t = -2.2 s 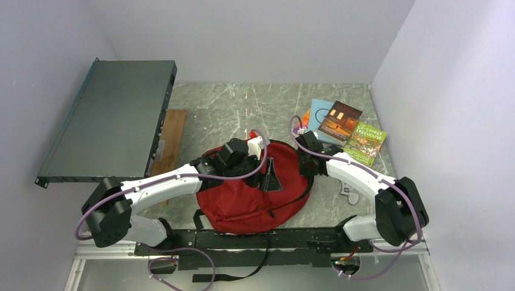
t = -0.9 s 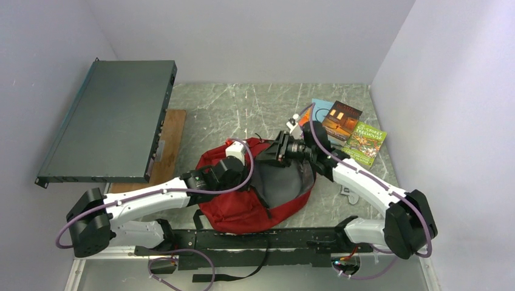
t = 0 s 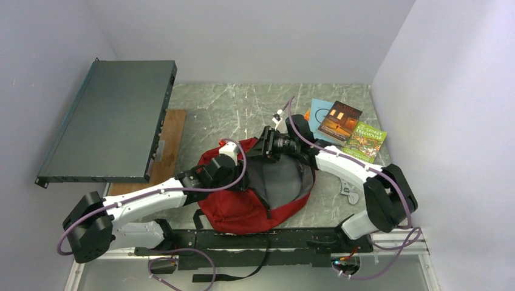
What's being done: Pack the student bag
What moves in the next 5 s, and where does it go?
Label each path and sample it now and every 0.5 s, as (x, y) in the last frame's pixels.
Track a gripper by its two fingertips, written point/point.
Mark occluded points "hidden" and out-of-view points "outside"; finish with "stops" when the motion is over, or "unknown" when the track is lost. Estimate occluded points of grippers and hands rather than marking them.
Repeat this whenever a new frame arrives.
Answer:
dark brown book: (340, 121) (340, 121) (340, 121) (340, 121) (336, 121) (334, 121) (335, 121) (338, 116) (331, 115) (293, 153) (270, 168)
robot's left gripper: (240, 180)/(249, 181) (238, 171)/(243, 171) (242, 173)/(242, 173) (244, 176)/(245, 176) (245, 176)/(246, 176) (246, 176)/(246, 177) (246, 175)/(246, 175) (247, 175)/(247, 175) (247, 173)/(247, 173) (251, 158)/(252, 159) (255, 156)/(255, 156)
robot's right gripper: (246, 154)/(251, 158) (242, 152)/(251, 157) (321, 121)/(336, 134) (345, 126)/(354, 137) (341, 133)/(343, 136) (336, 125)/(345, 140) (340, 120)/(344, 131) (349, 115)/(350, 118) (326, 98)/(329, 99) (294, 144)/(297, 144) (269, 162)/(270, 163)

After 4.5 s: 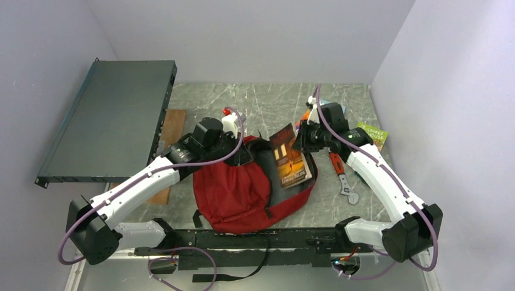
red backpack: (253, 185) (252, 185) (248, 185) (245, 184) (241, 185) stops
dark brown book: (291, 156) (268, 169) hidden hidden hidden hidden hidden hidden hidden hidden hidden
robot's left gripper: (251, 158)/(252, 158) (255, 156)/(256, 156) (261, 154)/(261, 154) (256, 152)/(257, 152) (252, 154)/(252, 154) (232, 151)/(232, 151) (232, 151)/(232, 151) (240, 153)/(241, 153) (247, 154)/(247, 154) stops
robot's right gripper: (293, 147)/(296, 147) (268, 163)/(270, 164) (245, 168)/(247, 169) (242, 170)/(243, 171) (238, 172)/(240, 173) (244, 169)/(253, 170) (285, 137)/(303, 140) (332, 127)/(346, 140) (337, 124)/(345, 136) (332, 127)/(337, 136) (330, 130)/(331, 131)

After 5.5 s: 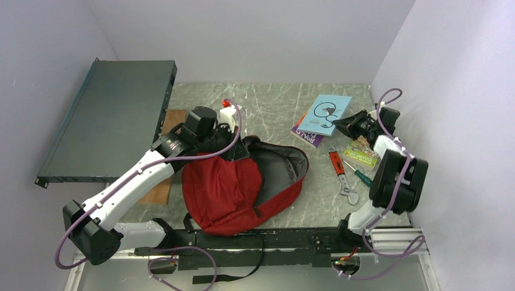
light blue book: (324, 115) (305, 128) (282, 155) (274, 168) (273, 170) (263, 171) (250, 171) hidden hidden hidden hidden
robot's left gripper: (248, 154)/(248, 154) (241, 150)/(241, 150) (236, 149)/(237, 149) (240, 148)/(240, 148) (236, 147)/(236, 147) (242, 148)/(243, 148) (245, 147)/(245, 147) (245, 147)/(246, 147) (241, 149)/(241, 149) (243, 155)/(244, 155) (251, 165)/(251, 165)
robot's right gripper: (333, 123)/(334, 123) (309, 131)/(309, 131) (294, 167)/(295, 167) (290, 176)/(290, 176) (292, 179)/(293, 179) (279, 172)/(280, 172) (254, 178)/(255, 178) (244, 178)/(247, 179) (273, 155)/(285, 155) (312, 134)/(329, 144) (356, 138)/(373, 154)

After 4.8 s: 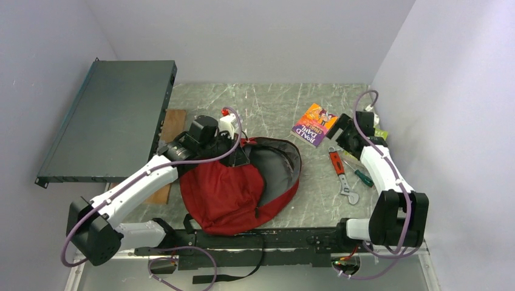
green Treehouse book: (365, 144) (365, 144) (363, 143) (352, 132) (345, 130) (341, 131) (338, 131) stops
orange and purple book: (315, 125) (315, 125) (314, 125) (310, 124) (306, 122) (304, 121) stops
robot's left gripper: (248, 161)/(249, 161) (253, 169)/(253, 170) (255, 169)/(255, 169) (254, 169)/(255, 169) (252, 137)/(264, 147) (305, 126)/(316, 144) (316, 129)/(326, 148) (325, 130)/(329, 135) (326, 132)/(326, 132) (327, 136)/(327, 136) (325, 139)/(325, 139)
robot's right gripper: (330, 136)/(348, 149) (380, 146)/(393, 166) (368, 151)/(372, 158) (356, 141)/(356, 141) (348, 134)/(348, 134) (340, 128)/(340, 129) (337, 128)/(337, 128) (335, 129)/(336, 131) (346, 127)/(351, 144) (342, 128)/(345, 145) (338, 123)/(339, 139)

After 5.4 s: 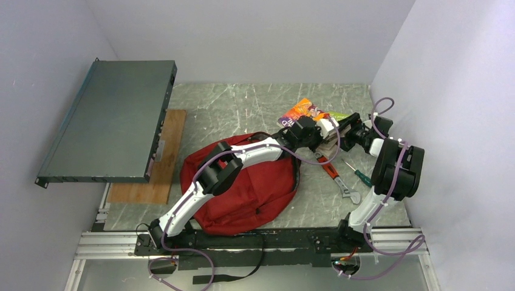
green Treehouse book: (334, 131) (333, 131) (333, 126) (326, 107) (303, 102) (281, 111) (276, 118) (273, 129) (276, 139) (275, 136) (314, 132)
robot's left gripper: (326, 141)/(326, 141) (320, 139)/(327, 151) (309, 115)/(322, 130) (272, 115)/(285, 114) (264, 113)/(275, 107) (270, 115)/(274, 109) (266, 120)/(267, 118) (263, 132)/(264, 132) (266, 138)/(266, 138) (262, 136)/(263, 137) (253, 143)/(269, 143)
robot's right gripper: (328, 125)/(332, 139) (329, 125)/(332, 136) (336, 121)/(336, 121) (335, 97)/(335, 97) (305, 97)/(305, 97) (288, 106)/(288, 107) (286, 120)/(288, 124) (281, 137)/(286, 140) (274, 144)/(271, 140) (279, 147)/(277, 147) (310, 124)/(314, 126)

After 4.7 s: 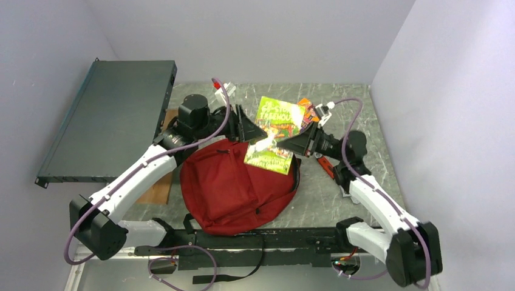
green Treehouse book: (274, 135) (333, 134) (343, 145) (326, 149) (298, 155) (272, 160) (262, 166) hidden hidden hidden hidden
robot's left gripper: (257, 132)/(265, 133) (273, 154)/(291, 155) (280, 164)/(293, 165) (282, 162)/(282, 162) (260, 156)/(260, 156) (254, 148)/(254, 148) (253, 147)/(253, 147) (254, 147)/(254, 147) (252, 149)/(252, 149) (254, 150)/(254, 150) (272, 161)/(282, 168)
robot's right gripper: (278, 142)/(278, 142) (332, 145)/(337, 147) (337, 151)/(343, 153) (332, 153)/(337, 154) (291, 161)/(295, 161) (271, 164)/(274, 165) (255, 174)/(257, 175) (239, 173)/(245, 175) (251, 166)/(255, 167) (254, 163)/(261, 165) (306, 125)/(323, 132)

